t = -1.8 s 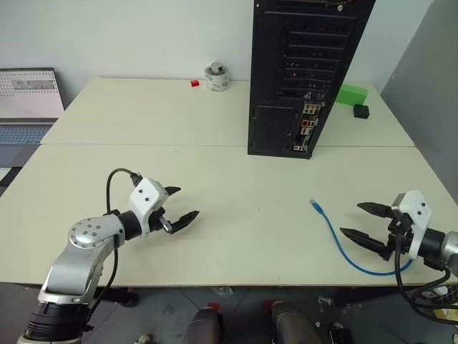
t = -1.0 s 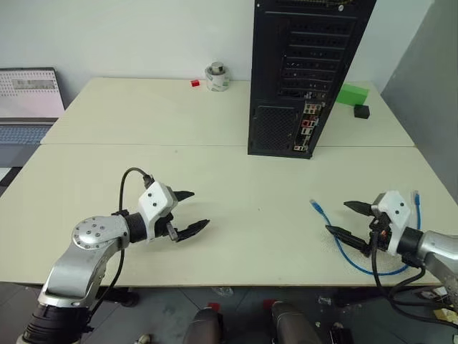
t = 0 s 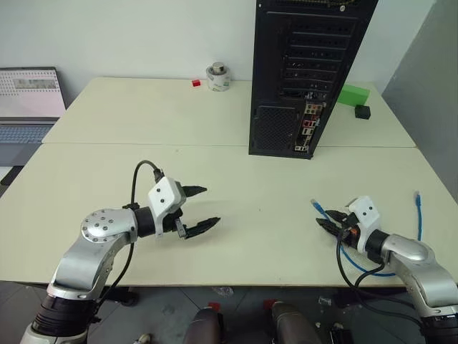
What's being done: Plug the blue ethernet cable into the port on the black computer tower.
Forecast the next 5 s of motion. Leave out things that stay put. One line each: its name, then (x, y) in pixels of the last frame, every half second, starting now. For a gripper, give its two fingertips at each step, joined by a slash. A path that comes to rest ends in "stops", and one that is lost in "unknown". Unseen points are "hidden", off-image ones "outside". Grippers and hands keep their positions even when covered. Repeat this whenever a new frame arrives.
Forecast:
blue ethernet cable: (369, 239) (365, 230) (346, 227) (327, 224) (323, 223) (323, 223) (322, 220) stops
left gripper: (208, 189)/(220, 218) (218, 196)/(228, 226) (229, 201)/(235, 226) (240, 207)/(243, 226) (242, 212)/(243, 222) (242, 213)/(242, 221) (244, 204)/(241, 214) (246, 192)/(242, 204) (245, 191)/(241, 201) (244, 188)/(240, 199) (245, 183)/(245, 200)
right gripper: (325, 211)/(316, 219) (306, 211)/(303, 214) (281, 213)/(279, 216) (256, 215)/(255, 218) (251, 215)/(250, 219) (259, 201)/(255, 217) (260, 190)/(254, 211) (253, 187)/(245, 206) (248, 189)/(243, 200) (245, 192)/(243, 196) (248, 191)/(246, 195)

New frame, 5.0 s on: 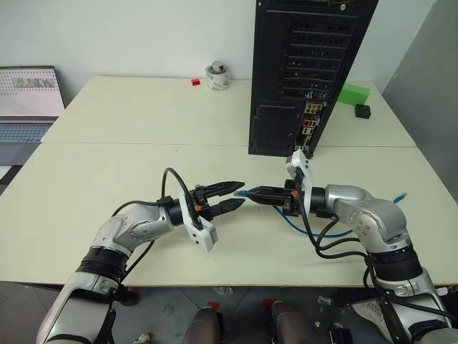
blue ethernet cable: (321, 217) (339, 196) (352, 186) (356, 186) (356, 186) (355, 186) (355, 186) (356, 186) (354, 185) (349, 182) (344, 180)
left gripper: (245, 183)/(245, 200) (229, 147)/(241, 164) (229, 133)/(245, 148) (235, 134)/(250, 148) (236, 135)/(251, 151) (234, 135)/(248, 152) stops
right gripper: (248, 191)/(246, 195) (282, 153)/(280, 157) (301, 131)/(299, 135) (306, 127)/(305, 131) (305, 127)/(304, 131) (303, 126)/(302, 129) (304, 126)/(303, 129) (304, 126)/(303, 130) (302, 125)/(301, 128) (298, 123)/(297, 126) (295, 121)/(293, 125)

